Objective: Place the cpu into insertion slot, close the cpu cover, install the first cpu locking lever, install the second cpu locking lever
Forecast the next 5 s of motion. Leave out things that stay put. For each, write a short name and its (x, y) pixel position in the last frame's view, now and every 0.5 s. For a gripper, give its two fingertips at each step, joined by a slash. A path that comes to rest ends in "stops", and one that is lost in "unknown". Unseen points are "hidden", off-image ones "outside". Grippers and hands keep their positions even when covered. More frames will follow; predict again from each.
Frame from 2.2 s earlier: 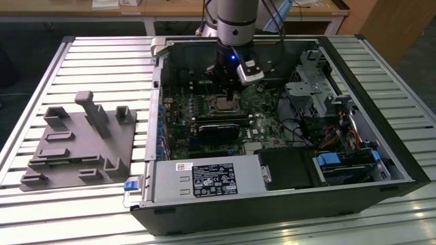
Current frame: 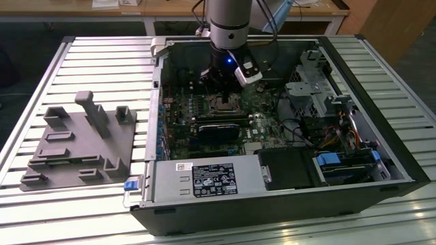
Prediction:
gripper: (226, 104)/(226, 104) (223, 104)/(223, 104) (220, 105)/(220, 105) (218, 106)/(218, 106) stops

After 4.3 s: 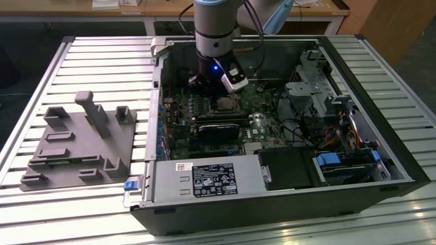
gripper: (215, 108)/(215, 108) (215, 106)/(215, 106) (216, 105)/(216, 105) (221, 105)/(220, 105) (226, 105)/(226, 105) (226, 103)/(226, 104) (226, 101)/(226, 101) stops

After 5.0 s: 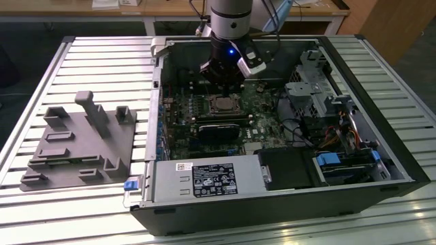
gripper: (226, 98)/(226, 98) (222, 99)/(222, 99) (217, 99)/(216, 99) (210, 99)/(210, 99) (208, 99)/(208, 99) (208, 96)/(208, 96) (209, 94)/(208, 94) (205, 94)/(205, 94) (203, 93)/(203, 93) (202, 88)/(201, 88) (201, 84)/(201, 84)

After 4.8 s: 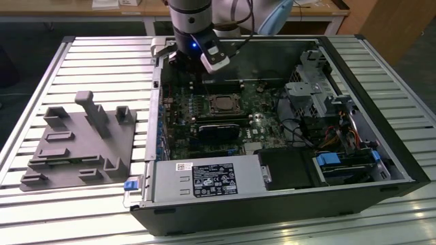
metal cpu locking lever: (204, 85) (204, 85) (204, 85) (205, 85) (209, 84) (216, 88) (220, 90) stops
gripper: (201, 85)/(201, 85) (201, 84)/(200, 84) (201, 84)/(200, 84) (203, 84)/(202, 84) (208, 84)/(208, 84) (214, 83)/(214, 83) (214, 83)/(214, 83) (216, 85)/(215, 85) (218, 86)/(218, 86) (220, 87)/(220, 87) (222, 88)/(221, 88)

